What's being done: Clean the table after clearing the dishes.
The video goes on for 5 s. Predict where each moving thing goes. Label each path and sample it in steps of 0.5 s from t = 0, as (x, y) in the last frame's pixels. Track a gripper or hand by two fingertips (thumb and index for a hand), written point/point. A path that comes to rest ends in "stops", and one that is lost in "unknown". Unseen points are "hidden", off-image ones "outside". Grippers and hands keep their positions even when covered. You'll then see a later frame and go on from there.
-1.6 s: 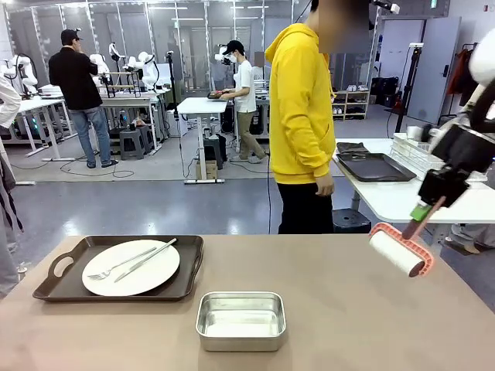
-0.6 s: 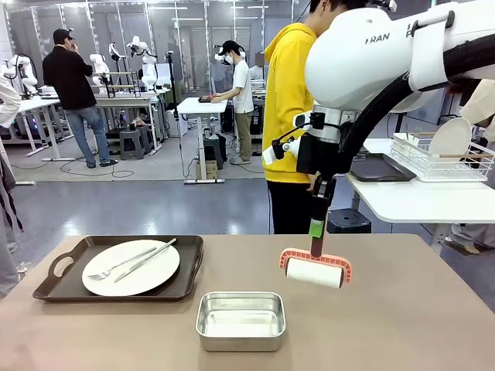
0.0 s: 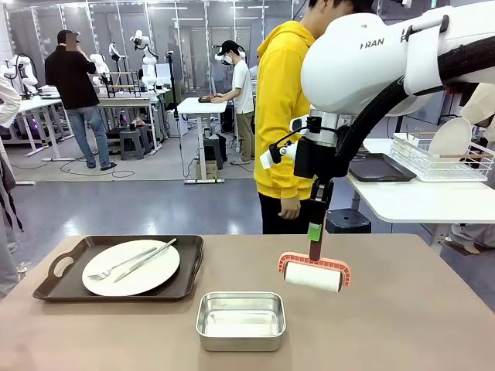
pink lint roller: (314, 264) (282, 266) (251, 268) (242, 276) (240, 286) (239, 295) stops
hand on the left: (298, 214)/(292, 219) (297, 216)/(291, 220) (296, 218)/(290, 222) (268, 215)/(264, 219) (221, 215)/(217, 219) (185, 217)/(182, 223) (183, 220)/(181, 226) (191, 222)/(188, 228) (190, 225)/(187, 231) (189, 228)/(186, 234) (190, 230)/(186, 236)
hand on the right: outside outside (321, 193)/(320, 199) (323, 201)/(322, 207) (298, 212)/(298, 217) (267, 219)/(269, 224) (264, 222)/(265, 228) (269, 225)/(271, 230) (270, 227)/(272, 232) stops
robot's right gripper: (314, 234)/(312, 239) (271, 233)/(271, 238) (242, 242)/(242, 247) (234, 251)/(234, 256) (235, 262)/(234, 267) (234, 270)/(233, 274) (236, 274)/(235, 279) (236, 274)/(235, 279) (237, 272)/(235, 280) (238, 264)/(235, 277) (238, 247)/(234, 264)

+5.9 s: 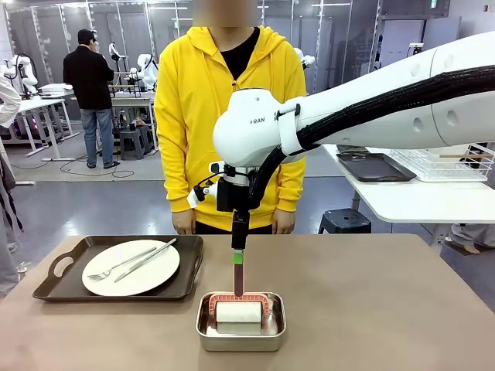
dark brown tray: (122, 268) (122, 268) (122, 268) (122, 268) (122, 268) (122, 268) (122, 268) (122, 268) (122, 268) (122, 268) (131, 263)
hand on the left: (193, 230)/(190, 237) (193, 230)/(190, 236) (193, 230)/(190, 236) (192, 230)/(189, 236) (191, 230)/(187, 236) (190, 230)/(187, 236) (191, 230)/(187, 236) (191, 230)/(188, 236) (182, 228)/(179, 235) (145, 229)/(142, 236) (91, 231)/(82, 241)
hand on the right: (275, 230)/(277, 236) (274, 230)/(277, 236) (274, 230)/(277, 236) (273, 230)/(277, 236) (273, 230)/(276, 236) (272, 230)/(276, 236) (272, 230)/(276, 236) (272, 230)/(275, 236) (266, 229)/(270, 236) (245, 230)/(250, 237) (205, 230)/(215, 240)
robot's right gripper: (240, 244)/(236, 262) (240, 244)/(236, 262) (240, 244)/(236, 262) (239, 239)/(233, 255) (255, 208)/(246, 203) (322, 216)/(331, 191) (401, 222)/(413, 195) (481, 238)/outside outside stops

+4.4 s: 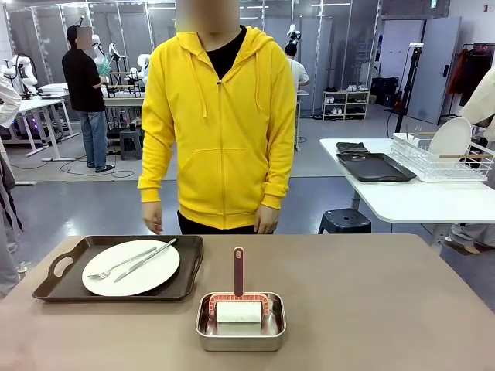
dark brown tray: (122, 268) (122, 268) (166, 244) (210, 220) (321, 174) (352, 165) (365, 165) (375, 165) stops
white plate: (131, 267) (131, 267) (171, 243) (212, 218) (323, 171) (354, 162) (364, 163) (373, 163) stops
silver fork: (121, 264) (121, 264) (161, 242) (201, 219) (316, 172) (349, 163) (361, 163) (372, 164) stops
silver knife: (145, 260) (145, 260) (181, 238) (216, 216) (321, 169) (350, 160) (361, 161) (369, 162) stops
hand on the left: (160, 227)/(159, 234) (84, 234)/(75, 244) (120, 219)/(111, 228) (155, 203)/(146, 213) (279, 177)/(276, 183) (324, 173)/(324, 178) (349, 174)/(352, 180) (370, 175)/(374, 182) (355, 180)/(353, 186) (339, 184)/(333, 190) (344, 175)/(342, 180)
hand on the right: (256, 229)/(260, 235) (200, 233)/(210, 244) (226, 217)/(234, 225) (251, 200)/(259, 206) (311, 156)/(320, 159) outside outside outside (333, 145)/(338, 150) (338, 142)/(344, 145) (339, 143)/(346, 145)
robot's left gripper: outside outside outside outside outside outside outside (38, 199)/(48, 220) (105, 220)/(110, 223) (108, 236)/(116, 235) (114, 237)/(121, 236)

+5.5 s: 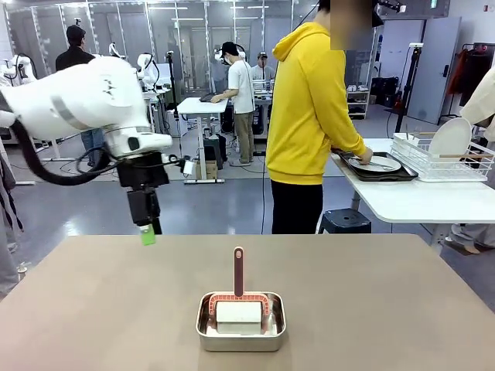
silver knife: (372, 162) (368, 139) (366, 119) (368, 114) (370, 111) (369, 112) (373, 111) (387, 114) (406, 131) (408, 136) (408, 136)
dark dish cloth: (343, 150) (356, 134) (366, 121) (369, 116) (370, 113) (370, 114) (365, 113) (354, 107) hidden (350, 124) hidden
hand on the left: (360, 159)/(364, 163) (362, 138)/(363, 144) (364, 120)/(362, 127) (365, 113)/(363, 119) (367, 110)/(366, 116) (366, 111)/(366, 117) (369, 110)/(370, 115) (388, 114)/(389, 119) (397, 127)/(398, 131) (372, 156)/(366, 159) (377, 159)/(371, 162)
hand on the right: (334, 148)/(340, 152) (347, 130)/(355, 135) (357, 114)/(368, 120) (360, 111)/(372, 115) (361, 108)/(373, 113) (360, 109)/(372, 113) (358, 106)/(368, 112) (353, 101)/(360, 107) outside outside outside
robot's left gripper: (148, 245)/(157, 235) (182, 241)/(191, 229) (215, 242)/(219, 229) (227, 248)/(229, 233) (231, 259)/(234, 244) (238, 269)/(241, 253) (240, 275)/(243, 259) (239, 278)/(242, 265) (239, 279)/(241, 273) stops

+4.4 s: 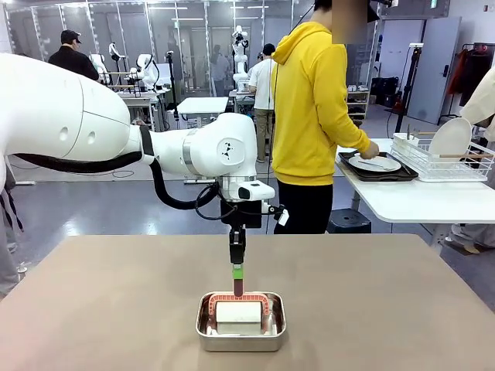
pink lint roller: (239, 298) (238, 297) (237, 267) (235, 252) (233, 239) (216, 224) (188, 221) (180, 231) (173, 238) (167, 250) (161, 265)
silver fork: (374, 164) (374, 164) (370, 154) (368, 138) (367, 124) (362, 119) (360, 128) (363, 124) (373, 114) (388, 115) (402, 125)
dark dish cloth: (350, 124) hidden (355, 121) (359, 128) (364, 131) (361, 123) (356, 133) (359, 132) (352, 123) (346, 122) (344, 130)
hand on the left: (371, 155)/(365, 158) (376, 162)/(370, 165) (379, 147)/(373, 153) (370, 136)/(368, 141) (363, 124)/(363, 130) (358, 120)/(358, 125) (356, 126)/(357, 132) (357, 123)/(357, 129) (366, 117)/(367, 122) (383, 115)/(384, 120) (400, 118)/(402, 123)
hand on the right: outside outside outside outside (361, 124)/(371, 129) (358, 116)/(367, 119) (359, 124)/(367, 127) (358, 122)/(367, 127) outside outside outside
robot's left gripper: (239, 276)/(239, 276) (238, 277)/(239, 274) (238, 245)/(238, 242) (228, 211)/(225, 209) (233, 215)/(230, 213) (215, 201)/(211, 200) (176, 204)/(171, 206) (166, 218)/(161, 220) (165, 218)/(160, 220) (145, 233)/(140, 237) (143, 253)/(139, 258)

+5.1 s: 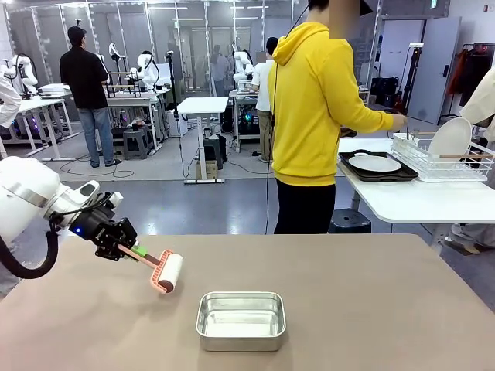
pink lint roller: (159, 268) (148, 271) (136, 273) (125, 275) (97, 274) (70, 272) (43, 271) (38, 251) (32, 231) stops
white plate: (374, 163) (374, 163) (374, 163) (374, 163) (373, 155) (372, 147) (370, 138) (369, 138) (367, 137) (361, 140) (363, 144)
silver fork: (405, 128) (408, 130) (411, 133) (414, 136) stops
dark dish cloth: (344, 132) hidden hidden hidden hidden hidden (386, 134) (383, 129) (380, 124) (372, 137) (367, 131)
hand on the left: (404, 119)/(406, 124) (397, 133)/(395, 138) (389, 148)/(384, 152) (382, 162)/(373, 166) (379, 154)/(372, 159) (376, 145)/(371, 151) (373, 137)/(370, 144) (372, 136)/(369, 143) (370, 134)/(367, 141) (372, 135)/(369, 142) (371, 138)/(367, 145)
hand on the right: outside outside outside outside outside outside (378, 134)/(386, 129) (374, 128)/(381, 125) (369, 123)/(377, 121) (367, 131)/(374, 134) (361, 127)/(370, 130)
robot's left gripper: (144, 255)/(139, 259) (142, 263)/(138, 267) (130, 264)/(126, 268) (109, 264)/(105, 269) (72, 262)/(68, 267) (44, 260)/(40, 264) (29, 255)/(24, 259) (19, 228)/(13, 232) (18, 213)/(12, 217) stops

